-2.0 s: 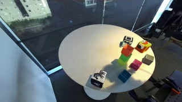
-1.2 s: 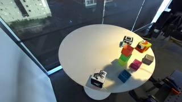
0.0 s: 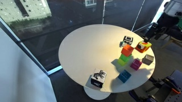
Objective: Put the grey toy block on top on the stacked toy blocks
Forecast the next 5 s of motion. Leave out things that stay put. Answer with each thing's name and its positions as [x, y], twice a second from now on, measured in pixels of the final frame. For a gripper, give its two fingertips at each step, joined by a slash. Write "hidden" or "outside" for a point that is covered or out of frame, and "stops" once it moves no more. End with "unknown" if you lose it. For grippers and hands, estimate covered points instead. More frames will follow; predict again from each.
gripper: [155, 40]/[145, 42] [155, 45]/[146, 49] [155, 46]/[146, 51] [155, 47]/[146, 51] [154, 49]/[146, 54] [152, 51]/[144, 56] [149, 53]/[143, 58] [148, 54]/[142, 59] [148, 55]/[142, 60] [150, 55]/[144, 60] [149, 55]/[145, 58]

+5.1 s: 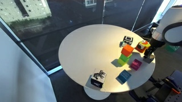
grey toy block: [149, 58] [147, 54] [145, 49] [143, 45] [139, 41] [136, 41] [133, 43] [130, 44] stops
gripper: [149, 55]/[145, 58] [149, 50]/[145, 53] [147, 46]/[142, 48] [144, 41]/[139, 43] [141, 38]/[135, 39] [138, 37]/[132, 38] [134, 39]/[128, 40] [132, 40]/[125, 42] [133, 40]/[124, 42] [134, 38]/[123, 40] [136, 36]/[125, 38]

